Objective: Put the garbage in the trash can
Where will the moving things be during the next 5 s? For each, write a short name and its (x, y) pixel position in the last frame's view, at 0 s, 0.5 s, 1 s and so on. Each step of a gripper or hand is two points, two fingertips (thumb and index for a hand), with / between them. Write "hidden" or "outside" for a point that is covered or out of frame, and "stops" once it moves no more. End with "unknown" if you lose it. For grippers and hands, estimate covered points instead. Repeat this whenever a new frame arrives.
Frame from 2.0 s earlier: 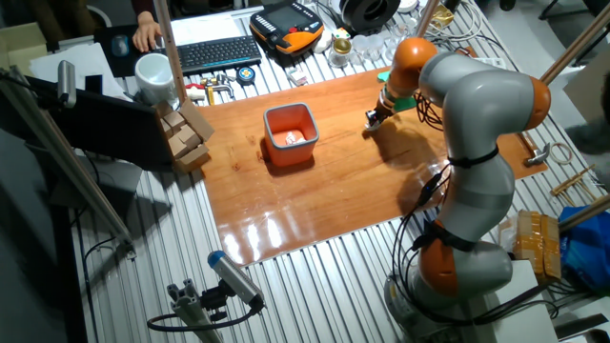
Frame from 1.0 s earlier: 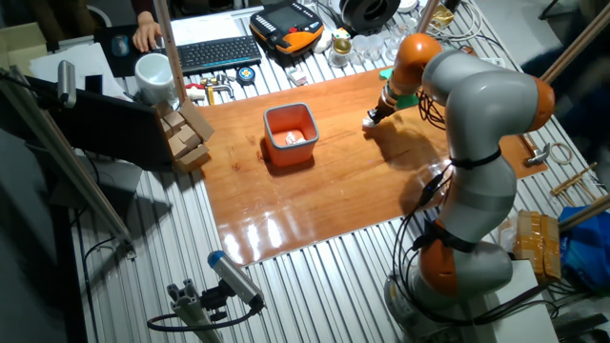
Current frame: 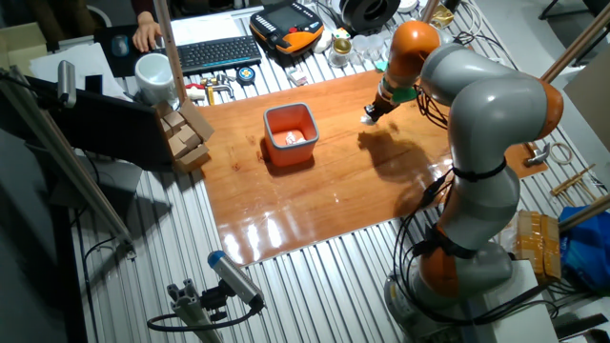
crumpled white paper: (367, 119) (362, 123) (361, 125) (361, 125) (356, 122) (346, 118) (336, 114) (327, 113) (323, 114) (320, 113) (315, 112)
gripper: (374, 118)/(374, 118) (369, 122)/(369, 122) (368, 124)/(368, 124) (368, 124)/(368, 124) (367, 124)/(367, 124) (356, 117)/(356, 117) (345, 112)/(345, 112) (334, 111)/(334, 111) (330, 112)/(330, 112) (330, 112)/(330, 112) (325, 110)/(326, 110)

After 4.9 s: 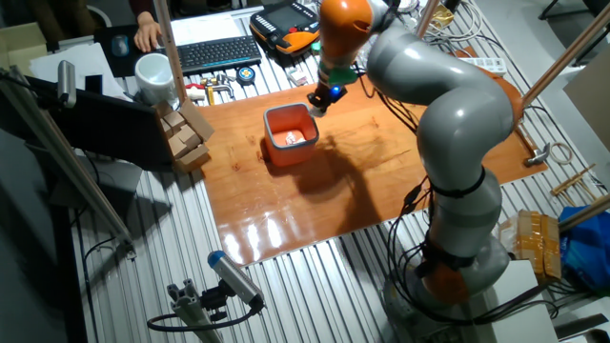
crumpled white paper: (316, 111) (309, 116) (304, 119) (301, 132) stops
gripper: (325, 110)/(326, 110) (315, 113)/(315, 113) (311, 116)/(311, 116) (305, 119)/(315, 117) (308, 115)/(322, 112) (322, 111)/(326, 110) (334, 109)/(334, 109) (336, 110)/(336, 110) (336, 110)/(336, 110) (337, 110)/(337, 110) (349, 120)/(349, 120)

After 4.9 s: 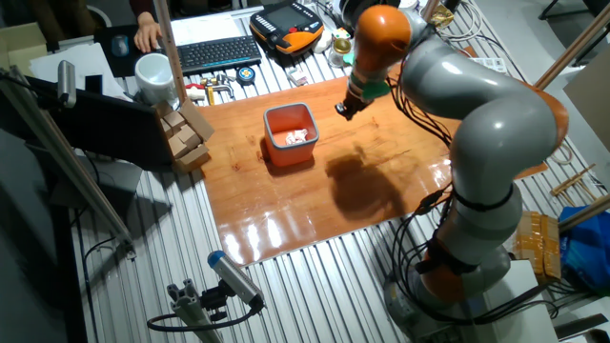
human hand: (156, 48)/(147, 51) (155, 48)/(146, 51) (197, 41)/(191, 46) (238, 34)/(236, 41) (243, 36)/(241, 43) stops
gripper: (347, 117)/(347, 117) (354, 126)/(354, 126) stops

